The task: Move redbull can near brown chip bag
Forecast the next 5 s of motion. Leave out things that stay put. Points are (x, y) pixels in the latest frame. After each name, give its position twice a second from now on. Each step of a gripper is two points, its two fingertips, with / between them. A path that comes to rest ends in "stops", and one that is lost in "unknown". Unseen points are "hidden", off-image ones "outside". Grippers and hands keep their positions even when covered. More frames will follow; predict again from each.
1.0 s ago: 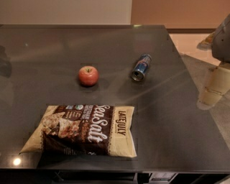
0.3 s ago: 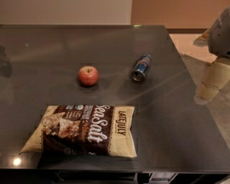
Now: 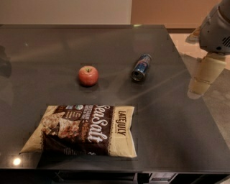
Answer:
robot gripper: (187, 41)/(192, 97) (172, 41)/(179, 91) (159, 41)/(168, 86) (148, 41)/(161, 81) (141, 43)/(160, 78) (133, 44)/(159, 75) (132, 50)/(157, 74) (134, 58)/(154, 75) (136, 66)/(151, 76) (138, 64)/(152, 73) (138, 63)/(151, 72)

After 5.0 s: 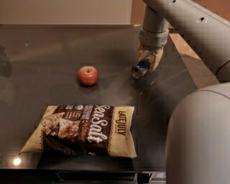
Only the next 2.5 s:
blue Red Bull can: (144, 65) (142, 69) (139, 75) (137, 83) (135, 89) (132, 94)
robot gripper: (138, 63)/(151, 72) (136, 66)/(149, 75) (134, 72)/(147, 81) (132, 79)/(146, 89) (130, 86)/(144, 97) (127, 90)/(141, 101)

